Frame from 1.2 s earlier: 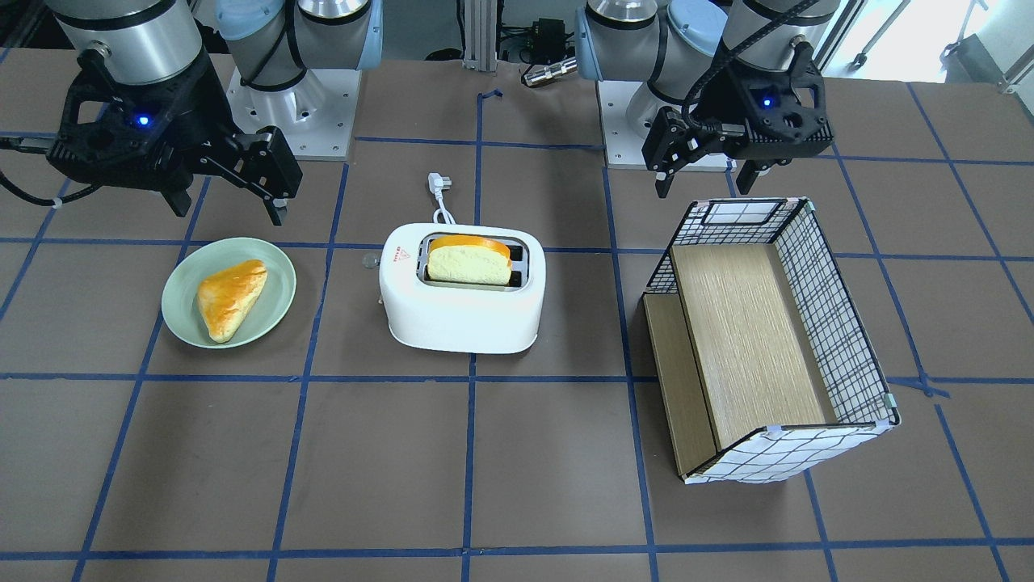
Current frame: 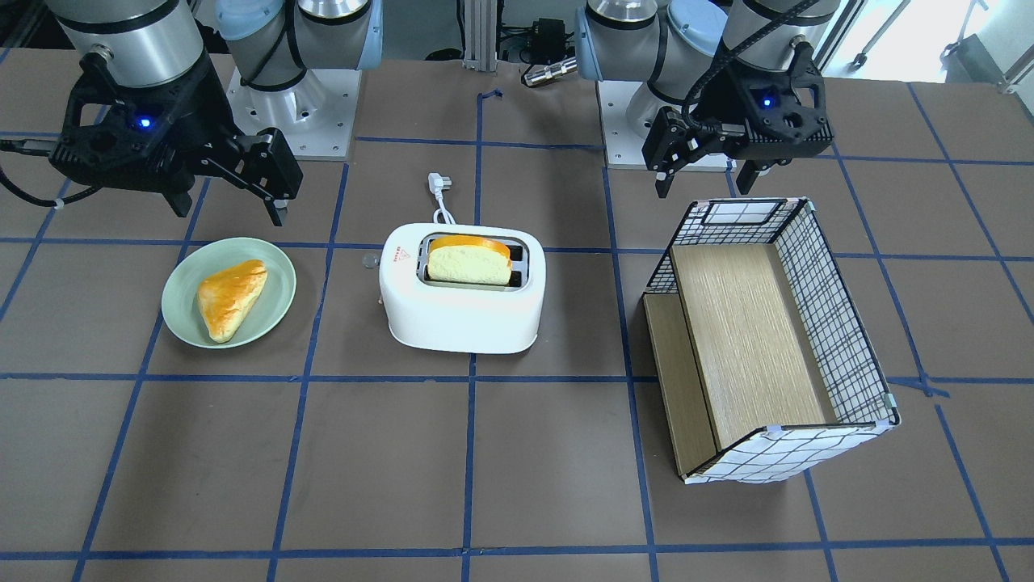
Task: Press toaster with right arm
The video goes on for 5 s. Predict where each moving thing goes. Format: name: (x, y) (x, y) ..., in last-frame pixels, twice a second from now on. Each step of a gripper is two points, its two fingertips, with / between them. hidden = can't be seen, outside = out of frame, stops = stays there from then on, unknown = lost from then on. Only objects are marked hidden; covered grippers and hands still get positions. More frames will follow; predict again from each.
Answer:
robot's right gripper: (280, 217)/(193, 207) (279, 218)/(192, 209) (286, 215)/(232, 210) (309, 222)/(309, 222) (344, 241)/(343, 241) (357, 251)/(356, 251) (362, 254)/(361, 254) (366, 258)/(366, 258) (370, 263)/(369, 263) (373, 270)/(372, 270) (374, 274)/(374, 274)

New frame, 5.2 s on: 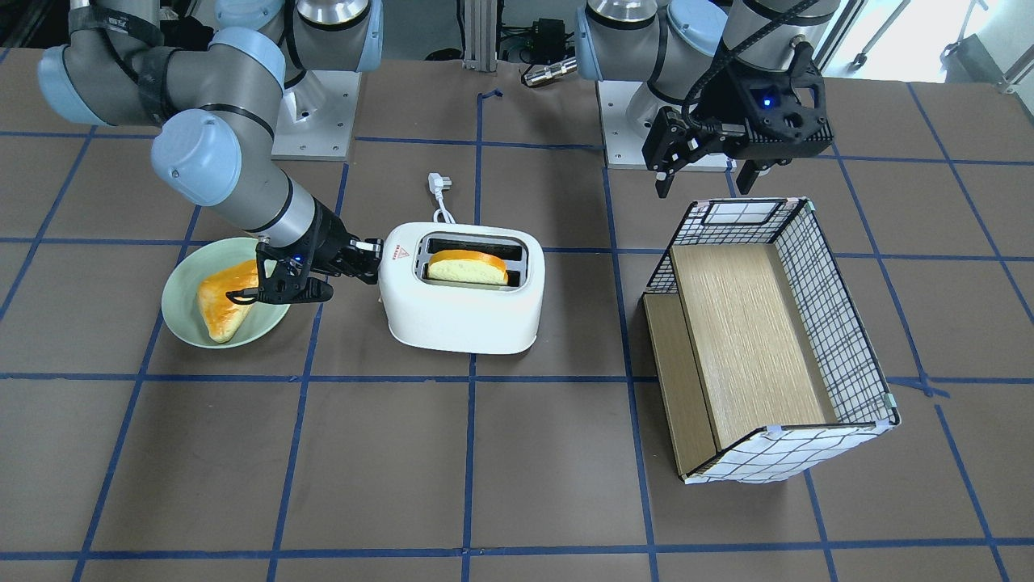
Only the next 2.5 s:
robot's right gripper: (374, 275)/(374, 275) (367, 276)/(366, 276) (340, 261)/(340, 261) (271, 223)/(271, 223) (257, 236)/(213, 230) (270, 239)/(184, 228)

